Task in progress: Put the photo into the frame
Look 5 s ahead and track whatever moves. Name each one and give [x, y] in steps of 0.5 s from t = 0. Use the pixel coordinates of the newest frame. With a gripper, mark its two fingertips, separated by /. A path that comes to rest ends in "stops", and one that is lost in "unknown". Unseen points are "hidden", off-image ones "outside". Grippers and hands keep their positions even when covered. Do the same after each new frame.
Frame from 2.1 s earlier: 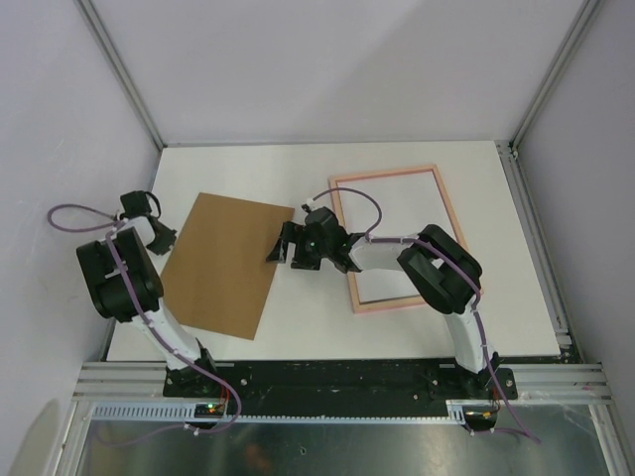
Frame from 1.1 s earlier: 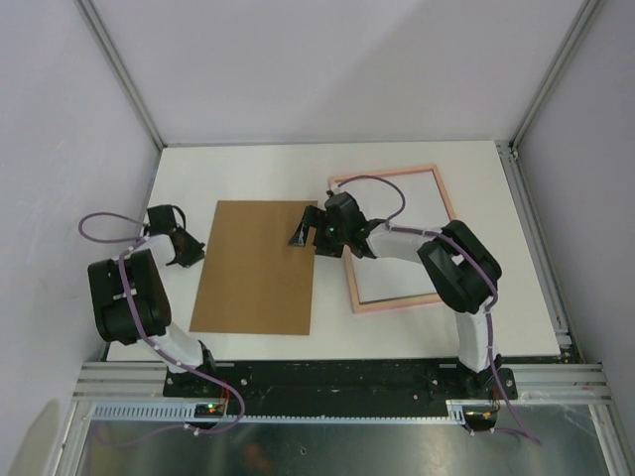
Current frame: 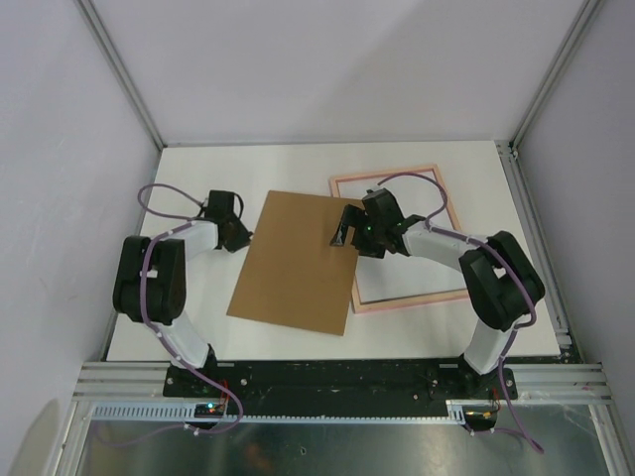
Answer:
brown backing board: [301, 259] [309, 259] [311, 261] [311, 261] [310, 261] [308, 258] [307, 254] [310, 250] [351, 236] [436, 206] [478, 191]
robot's left gripper: [250, 244]/[250, 244] [257, 244]/[258, 243] [259, 244]/[261, 242] [250, 244]/[253, 242] [251, 243]/[253, 242] [257, 241]/[257, 241] [260, 238]/[260, 238] [266, 242]/[266, 242] [263, 228]/[268, 225] [314, 239]/[324, 234] [345, 245]/[355, 241]
robot's right gripper: [330, 244]/[357, 252] [341, 244]/[367, 253] [343, 245]/[368, 254] [344, 244]/[369, 253] [346, 247]/[370, 257] [343, 243]/[363, 254] [332, 224]/[348, 236] [323, 235]/[332, 240] [364, 226]/[364, 226] [458, 210]/[458, 210] [493, 205]/[493, 205]

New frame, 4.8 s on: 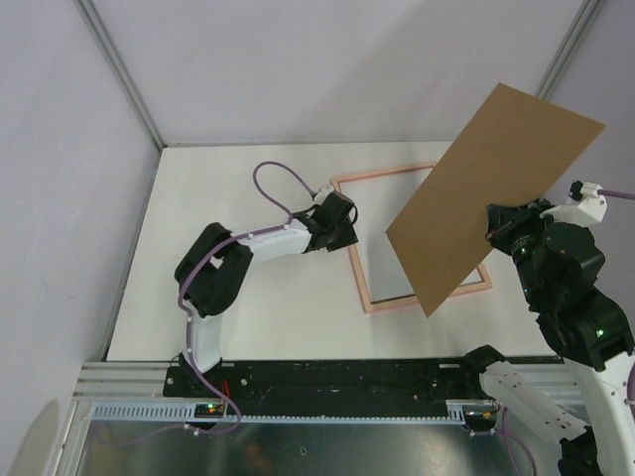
brown backing board: [476, 190] [480, 192] [444, 195] [396, 203] [362, 223] [352, 229] [347, 221] [334, 215] [323, 215] [323, 216] [315, 211]
pink wooden picture frame: [406, 235] [406, 235] [388, 245] [350, 252] [325, 257] stops
robot's left gripper: [344, 243]/[355, 239] [346, 243]/[357, 240] [344, 242]/[348, 241] [279, 251]/[282, 251] [266, 250]/[270, 250] [262, 249]/[274, 248] [254, 214]/[271, 207] [272, 208]/[282, 199] [277, 203]/[281, 197] [278, 202]/[279, 200] [275, 201]/[275, 201]
robot's right gripper: [491, 204]/[491, 204] [494, 206]/[494, 206] [469, 200]/[469, 200] [416, 195]/[416, 195] [386, 206]/[386, 206] [381, 212]/[381, 212] [378, 206]/[378, 206] [368, 199]/[368, 199] [359, 199]/[359, 199] [358, 202]/[358, 202] [357, 194]/[365, 204]

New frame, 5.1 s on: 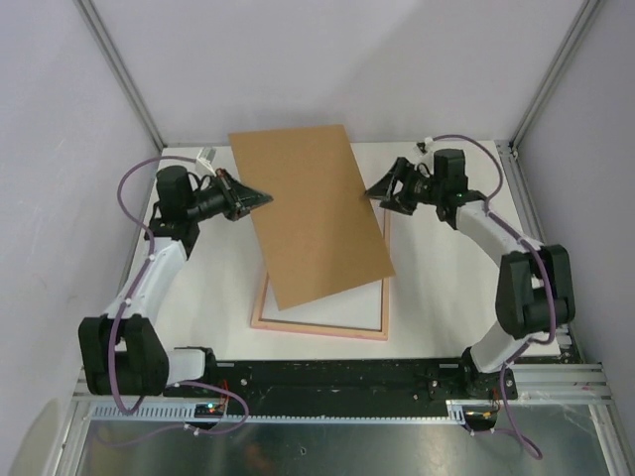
brown backing board: [312, 209] [310, 201] [303, 196] [301, 198] [301, 197] [307, 196] [334, 173] [370, 157] [360, 202] [352, 227] [345, 249]
robot's left gripper: [271, 197]/[271, 197] [276, 196]/[276, 196] [279, 189]/[279, 189] [279, 190]/[279, 190] [279, 190]/[279, 190] [268, 186]/[287, 161] [211, 128]/[233, 100] [214, 153]/[230, 131] [221, 217]/[229, 206] [232, 245]/[236, 240] [246, 257]/[248, 256]
robot's right gripper: [367, 194]/[381, 203] [330, 213]/[363, 207] [296, 265]/[327, 243] [305, 250]/[328, 230] [321, 236]/[322, 235] [325, 232]/[325, 232] [355, 210]/[355, 210] [417, 185]/[417, 185] [406, 219]/[406, 219] [394, 238]/[394, 238] [384, 261]/[384, 261]

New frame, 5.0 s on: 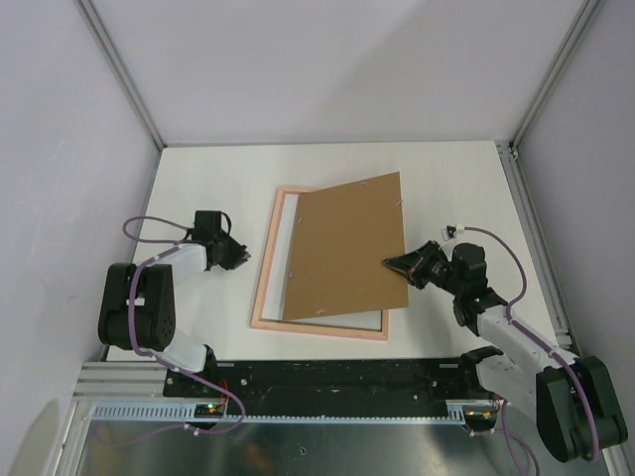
brown backing board: [345, 249] [340, 250] [332, 250] [328, 251] stops
robot's left gripper: [246, 258]/[248, 256] [254, 261]/[254, 261] [260, 262]/[260, 262] [262, 262]/[262, 262] [261, 261]/[261, 261] [262, 262]/[262, 262] [262, 261]/[262, 261] [262, 259]/[262, 259] [264, 245]/[264, 245] [265, 216]/[273, 212] [265, 221]/[273, 218]
robot's right gripper: [384, 261]/[384, 261] [377, 265]/[377, 265] [368, 265]/[368, 265] [362, 267]/[362, 267] [359, 267]/[359, 268] [358, 261]/[371, 271] [377, 259]/[398, 269] [393, 252]/[409, 259] [387, 240]/[403, 246] [387, 235]/[404, 240] [386, 235]/[402, 240]

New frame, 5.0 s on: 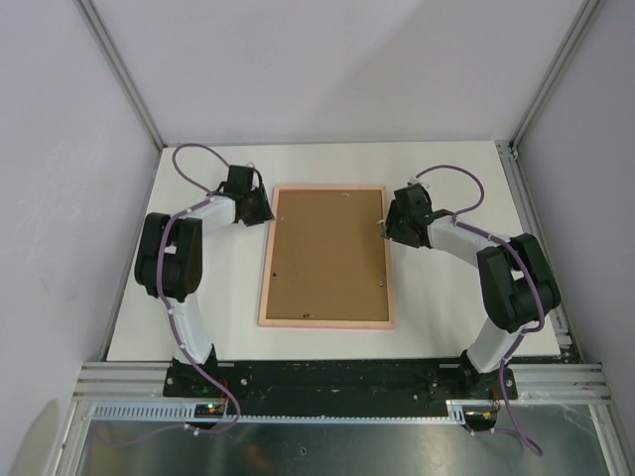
robot's left gripper: [264, 221]/[273, 218] [268, 215]/[270, 214] [264, 217]/[265, 217] [264, 218]/[264, 218] [264, 218]/[264, 218] [263, 218]/[264, 218] [256, 210]/[264, 208] [262, 220]/[272, 218] stops
robot's right gripper: [386, 235]/[403, 240] [386, 235]/[402, 239] [384, 226]/[399, 230] [384, 225]/[400, 228] [382, 220]/[396, 224] [375, 215]/[393, 219] [372, 216]/[388, 219] [372, 216]/[388, 220] [373, 216]/[389, 220] [379, 219]/[392, 222] [376, 209]/[387, 212]

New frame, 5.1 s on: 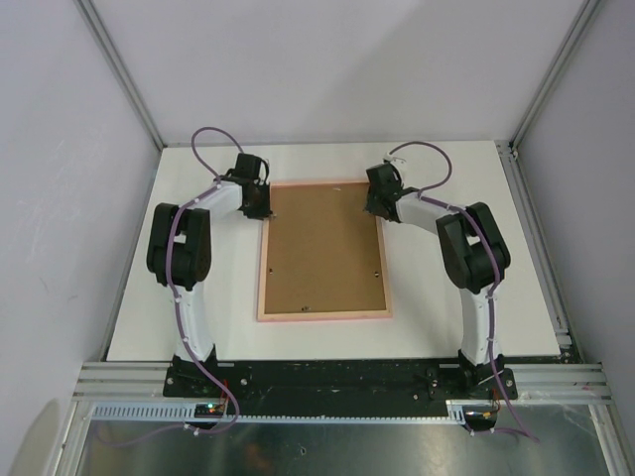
brown backing board: [322, 249] [322, 249] [325, 255] [330, 270] [327, 279] [327, 279] [327, 278] [326, 278] [329, 275] stops
pink wooden picture frame: [322, 250] [322, 250] [325, 256] [330, 270] [327, 280] [327, 280] [327, 279] [326, 279] [329, 276] stops
robot's left gripper: [266, 218]/[269, 218] [266, 218]/[270, 218] [268, 221]/[271, 221] [274, 236]/[277, 236] [270, 243]/[273, 242] stops
robot's right gripper: [371, 207]/[383, 210] [368, 208]/[385, 212] [379, 235]/[403, 240] [375, 275]/[401, 278] [372, 305]/[397, 306] [380, 310]/[397, 311] [385, 308]/[391, 308] [383, 301]/[406, 304] [378, 241]/[400, 250] [381, 232]/[401, 240] [380, 229]/[398, 234]

